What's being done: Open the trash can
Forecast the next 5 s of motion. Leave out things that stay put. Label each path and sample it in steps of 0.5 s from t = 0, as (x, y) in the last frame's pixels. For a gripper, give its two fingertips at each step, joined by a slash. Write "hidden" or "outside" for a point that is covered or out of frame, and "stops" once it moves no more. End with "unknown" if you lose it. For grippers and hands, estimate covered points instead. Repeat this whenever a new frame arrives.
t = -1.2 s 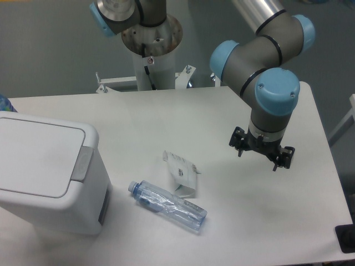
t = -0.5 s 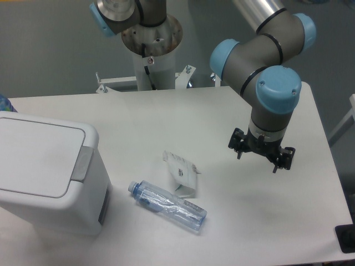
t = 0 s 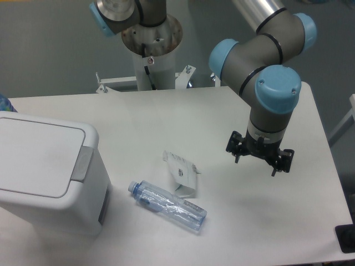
gripper: (273, 172)/(239, 160) (265, 180)/(231, 168) (240, 188)/(204, 179) (202, 191)/(163, 185) (163, 182)/(121, 175) (136, 172)/(92, 163) (132, 175)/(90, 166) (131, 177)/(89, 167) (131, 177)/(89, 167) (170, 180)/(128, 172) (235, 173)/(200, 160)

